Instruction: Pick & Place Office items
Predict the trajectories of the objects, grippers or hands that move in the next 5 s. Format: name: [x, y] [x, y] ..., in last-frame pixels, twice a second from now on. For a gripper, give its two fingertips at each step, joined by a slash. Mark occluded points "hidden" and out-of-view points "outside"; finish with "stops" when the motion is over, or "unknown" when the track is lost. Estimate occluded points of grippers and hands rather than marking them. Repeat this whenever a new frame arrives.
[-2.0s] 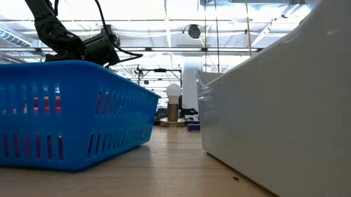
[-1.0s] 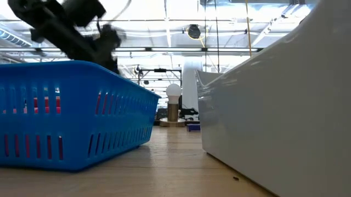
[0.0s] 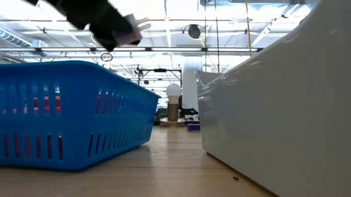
small white plug adapter: [129, 31] [135, 57] [131, 81] hidden [139, 100] stops
robot's left gripper: [139, 41]/[132, 30] [140, 79]/[133, 71] [136, 101]/[129, 95] [133, 105]/[127, 96] [137, 103]/[130, 92] [147, 40]/[142, 20] [141, 49]/[141, 43] [125, 77]/[133, 75] [123, 74]/[133, 72] [119, 82]/[132, 79] [114, 87]/[126, 87]

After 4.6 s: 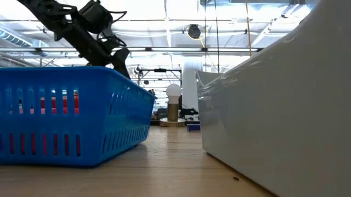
robot's left gripper: [118, 83]/[131, 79] [113, 95]/[125, 96] [110, 118]/[123, 119] [109, 123]/[121, 125] [110, 123]/[123, 126] [109, 127]/[122, 128] [108, 126]/[121, 128] [110, 126]/[119, 127] [121, 104]/[129, 103] [139, 68]/[144, 60] [144, 8]/outside

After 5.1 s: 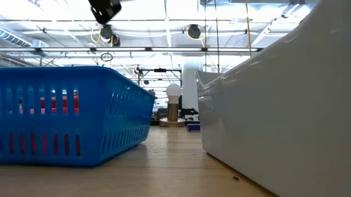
blue plastic basket: [72, 115] [72, 115] [72, 115] [72, 115] [64, 115] stops
white charger block: hidden hidden [64, 36] [86, 86] [90, 119] stops
robot's left gripper: outside outside [96, 64]/[55, 33] [103, 109]/[57, 98] [99, 121]/[66, 117] [115, 90]/[74, 61] outside outside outside [95, 5]/outside outside

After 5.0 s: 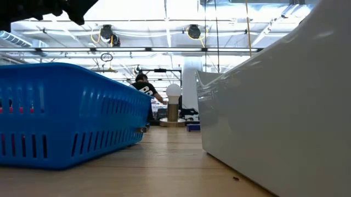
small black box: hidden hidden hidden hidden hidden hidden hidden [144, 71] [148, 56] [154, 48] [159, 43]
robot's left gripper: outside [114, 12]/outside [132, 74]/[138, 64] [128, 116]/[130, 120] [135, 130]/[134, 134] [132, 134]/[133, 134] [134, 126]/[134, 129] [146, 76]/[143, 84] [149, 52]/[148, 62] [156, 45]/[156, 53] [161, 42]/[161, 50]
robot's right gripper: [279, 53]/[267, 64] [279, 53]/[267, 64] [279, 53]/[267, 64] [279, 53]/[267, 64] [279, 53]/[267, 64] [279, 53]/[267, 64] [279, 53]/[267, 64] [273, 38]/[264, 54] [262, 46]/[258, 60] [241, 51]/[240, 65] [206, 27]/[206, 45]

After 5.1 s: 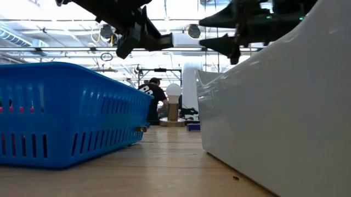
small black box: [160, 42] [161, 42] [160, 42] [159, 42] [159, 39] [166, 22] hidden hidden hidden hidden hidden
robot's left gripper: [162, 38]/[163, 47] [163, 37]/[163, 46] [162, 37]/[163, 46] [162, 37]/[163, 45] [162, 32]/[163, 41] [142, 4]/[147, 11] [110, 8]/[108, 2] [99, 23]/[96, 14] [99, 31]/[96, 21] [99, 32]/[96, 20] [102, 35]/[100, 21]
robot's right gripper: [198, 29]/[199, 46] [173, 32]/[176, 49] [159, 34]/[163, 50] [161, 39]/[163, 47] [161, 42]/[162, 45] [165, 31]/[165, 35] outside outside [300, 30]/[287, 39] [307, 27]/[281, 44] [309, 0]/[263, 33]

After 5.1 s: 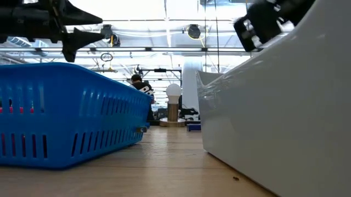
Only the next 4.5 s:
small blue staple box: [143, 127] [143, 127] [143, 127] [143, 127] [143, 127] [145, 126] [147, 125] [150, 115] [166, 77] [181, 38]
robot's left gripper: [105, 35]/[103, 21] [138, 57]/[145, 45] [144, 102]/[160, 99] [137, 121]/[153, 121] [131, 125]/[148, 126] [132, 129]/[147, 130] [137, 128]/[144, 130] [141, 112]/[144, 116] [162, 75]/[161, 82] [179, 26]/[178, 37]
robot's right gripper: outside/[247, 20] outside/[232, 5] outside outside outside outside outside outside [247, 1]/[238, 12] [219, 23]/[215, 33]

